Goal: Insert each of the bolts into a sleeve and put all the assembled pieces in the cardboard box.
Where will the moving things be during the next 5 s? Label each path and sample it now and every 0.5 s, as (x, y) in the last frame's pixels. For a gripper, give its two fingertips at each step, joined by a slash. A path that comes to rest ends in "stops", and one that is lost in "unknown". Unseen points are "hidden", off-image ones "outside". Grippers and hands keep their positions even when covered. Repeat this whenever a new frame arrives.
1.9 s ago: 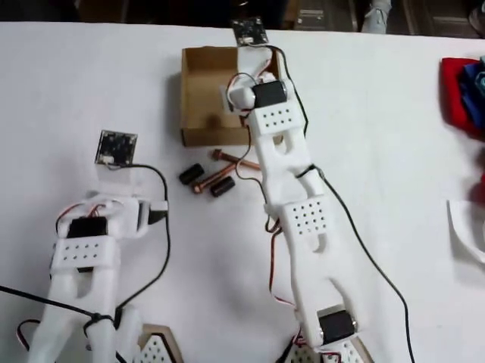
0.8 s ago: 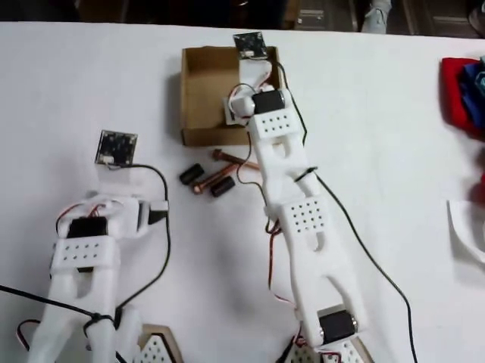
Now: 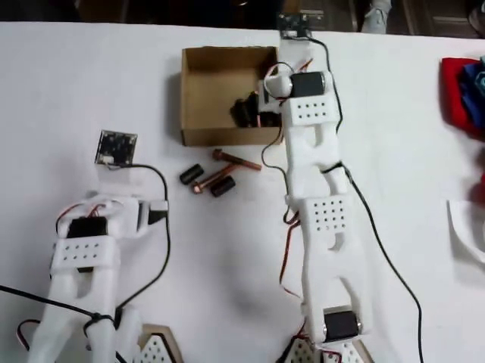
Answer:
copper bolt: (214, 178) (214, 178) (214, 178) (214, 178) (212, 177) (212, 177) (210, 176) (208, 175) (205, 172) stops
left gripper: (127, 212)/(165, 215) (126, 212)/(164, 215) (117, 212)/(156, 213) (112, 212)/(150, 212) (105, 213)/(144, 210) (98, 213)/(136, 208) stops
right gripper: (288, 101)/(268, 103) (271, 121)/(248, 126) (244, 164)/(227, 175) (236, 175)/(226, 192) (231, 175)/(222, 194) (229, 174)/(220, 194) (226, 174)/(217, 193) (224, 174)/(214, 191) (227, 179)/(217, 193) (226, 179)/(216, 192) (220, 176)/(210, 190)

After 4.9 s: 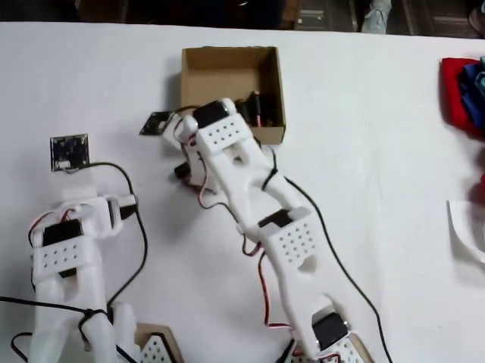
copper bolt: (203, 170) hidden hidden (203, 169) (203, 169) (203, 169) (203, 169) (204, 169) (204, 168) (205, 168) (191, 191)
black sleeve: hidden hidden hidden (237, 185) (237, 185) (266, 161) (358, 176) (363, 181) (368, 187) (374, 192) (374, 192)
left gripper: (98, 213)/(136, 208) (98, 213)/(136, 208) (98, 213)/(136, 208) (98, 213)/(136, 208) (98, 213)/(136, 208) (108, 195)/(149, 193) (173, 176)/(221, 177) (177, 174)/(211, 178) (180, 173)/(201, 179) (184, 171)/(192, 180) (169, 185)/(179, 193)
right gripper: (222, 175)/(212, 188) (211, 181)/(202, 196) (212, 184)/(205, 198) (246, 179)/(233, 188) (246, 179)/(233, 188) (275, 159)/(261, 164) (366, 177)/(351, 175) (371, 183)/(356, 181) (376, 188)/(361, 186) (381, 194)/(366, 191) (381, 194)/(366, 191)

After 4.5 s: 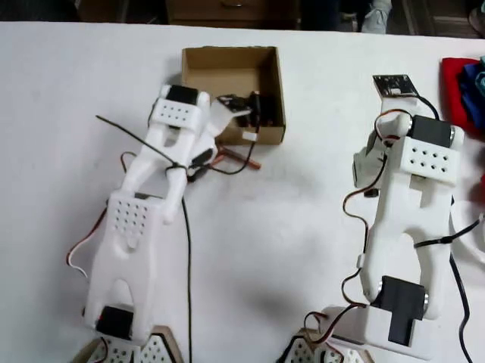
copper bolt: (205, 168) (191, 191) (177, 214) (164, 237) (164, 237) (164, 237) (167, 232) (172, 221) (172, 221) (170, 223) (169, 228)
left gripper: (184, 171)/(192, 180) (169, 185)/(179, 193) (154, 198)/(167, 207) (139, 212)/(155, 220) (148, 238)/(182, 231) (153, 258)/(209, 229) (144, 243)/(192, 202) (149, 229)/(196, 186) (154, 234)/(201, 206) (152, 222)/(171, 215) (161, 222)/(185, 221)

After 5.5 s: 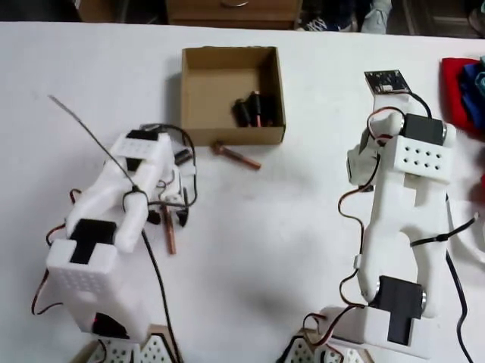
copper bolt: (169, 228) (165, 224) (167, 205) (168, 187) (171, 149) (162, 144) (192, 145) (214, 135) (214, 116) (218, 115) (228, 121)
black sleeve: (368, 188) (368, 188) hidden hidden (308, 169) (259, 158) (232, 144) (236, 145) (236, 147) (240, 152) (246, 151)
left gripper: (157, 224)/(183, 226) (160, 215)/(169, 216) (161, 192)/(171, 194) (163, 169)/(174, 171) (157, 147)/(171, 147) (143, 137)/(159, 135) (171, 135)/(188, 132) (195, 121)/(212, 120) (196, 101)/(213, 99) (199, 99)/(216, 98) (211, 104)/(227, 103)
right gripper: (376, 189)/(361, 187) (376, 189)/(361, 187) (362, 192)/(347, 191) (348, 194)/(333, 196) (316, 166)/(301, 170) (267, 154)/(252, 161) (239, 141)/(224, 149) (243, 142)/(228, 150) (243, 144)/(228, 151) (248, 148)/(233, 156) (253, 147)/(238, 155)

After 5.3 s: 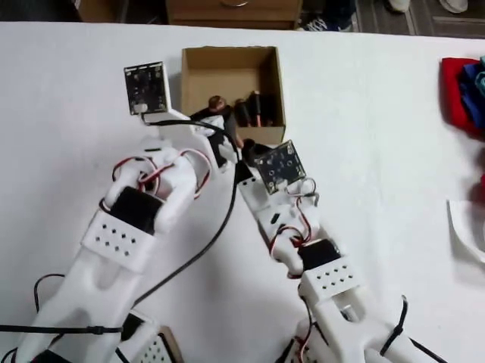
copper bolt: (228, 123) (236, 126) (240, 123) (241, 123) (243, 132) (245, 143) (247, 145) (248, 148) (254, 134) (262, 116) (252, 105)
left gripper: (211, 107)/(228, 107) (220, 107)/(237, 105) (224, 104)/(241, 103) (225, 103)/(241, 102) (227, 114)/(242, 113) (227, 128)/(244, 126) (217, 138)/(246, 137) (207, 148)/(247, 149) (148, 165)/(192, 164) (76, 185)/(123, 181) (55, 194)/(102, 186)
right gripper: (258, 145)/(243, 153) (258, 147)/(243, 155) (258, 147)/(243, 155) (258, 147)/(243, 155) (258, 148)/(243, 155) (258, 148)/(243, 156) (258, 148)/(243, 155) (258, 148)/(243, 155) (264, 128)/(249, 134) (271, 105)/(256, 107) (261, 92)/(246, 94)

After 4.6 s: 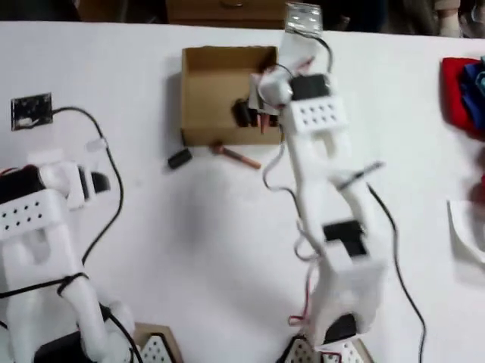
copper bolt: (263, 112) (250, 104) hidden hidden hidden hidden (231, 113) stops
left gripper: (62, 189)/(109, 184) (53, 195)/(100, 186) (53, 197)/(99, 188) (53, 197)/(99, 188) (53, 197)/(99, 188) (54, 199)/(100, 190) (60, 201)/(106, 195) (68, 190)/(115, 186) (69, 189)/(115, 185) (44, 205)/(89, 194) (20, 221)/(62, 203)
right gripper: (273, 100)/(258, 101) (258, 90)/(243, 92) (237, 94)/(222, 97) (238, 101)/(223, 104) (239, 107)/(224, 110) (240, 105)/(222, 107) (257, 91)/(238, 94) (307, 89)/(286, 89) (293, 145)/(273, 150) (254, 152)/(235, 160) (215, 159)/(198, 169)

